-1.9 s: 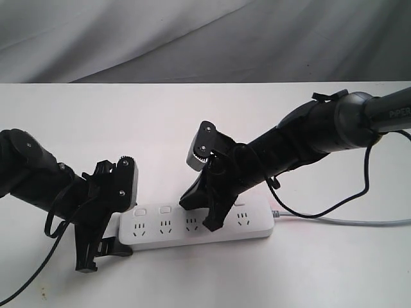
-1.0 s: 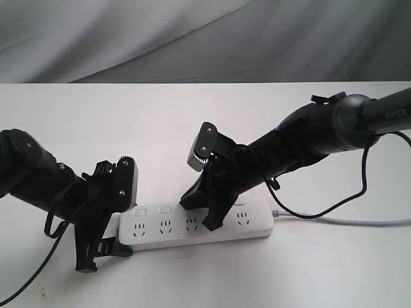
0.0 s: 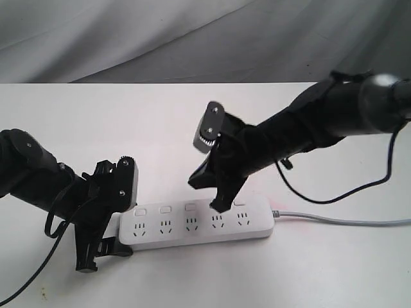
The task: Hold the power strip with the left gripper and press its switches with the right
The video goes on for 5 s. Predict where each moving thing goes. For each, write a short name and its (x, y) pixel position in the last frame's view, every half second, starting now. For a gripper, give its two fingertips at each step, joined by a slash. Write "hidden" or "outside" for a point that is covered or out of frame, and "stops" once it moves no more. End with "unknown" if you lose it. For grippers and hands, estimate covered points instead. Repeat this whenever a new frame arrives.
robot's right gripper: (190, 190)/(190, 190) (212, 183)/(212, 183) (208, 198)/(208, 198) (210, 197)/(210, 197) (210, 201)/(210, 201) (206, 210)/(206, 210) (199, 212)/(199, 212) (202, 201)/(202, 201) (209, 203)/(209, 203) (210, 208)/(210, 208) (212, 198)/(212, 198)

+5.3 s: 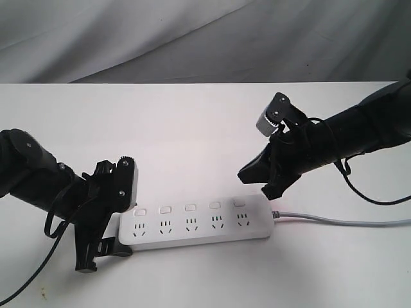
robot's right gripper: (238, 177)/(238, 177) (239, 197)/(239, 197) (232, 201)/(232, 201) (231, 203)/(231, 203) (240, 197)/(240, 197) (239, 202)/(239, 202) (239, 202)/(239, 202) (236, 208)/(236, 208) (231, 127)/(231, 127) (263, 64)/(263, 64) outside

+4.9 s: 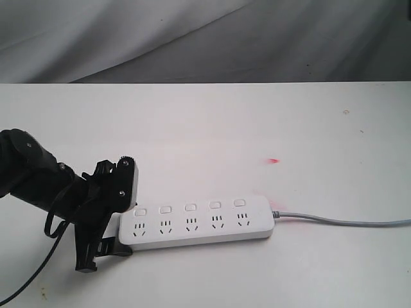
robot's left gripper: (134, 208)/(129, 252) (133, 207)/(129, 251) (133, 206)/(129, 250) (133, 206)/(129, 250) (133, 206)/(129, 250) (133, 206)/(129, 250) (133, 206)/(129, 250) (133, 206)/(129, 250) (133, 206)/(129, 250) (134, 203)/(129, 251) (125, 163)/(115, 224)
robot's right gripper: (395, 12)/(395, 12) outside outside outside outside outside outside stops

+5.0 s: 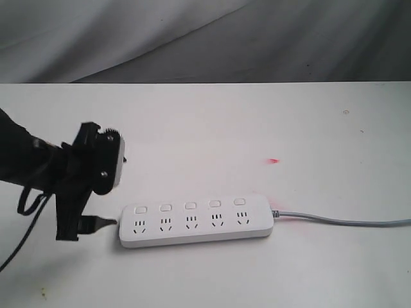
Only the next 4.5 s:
robot's left gripper: (125, 163)/(115, 224) (31, 24)/(65, 57) outside outside outside outside outside outside outside outside

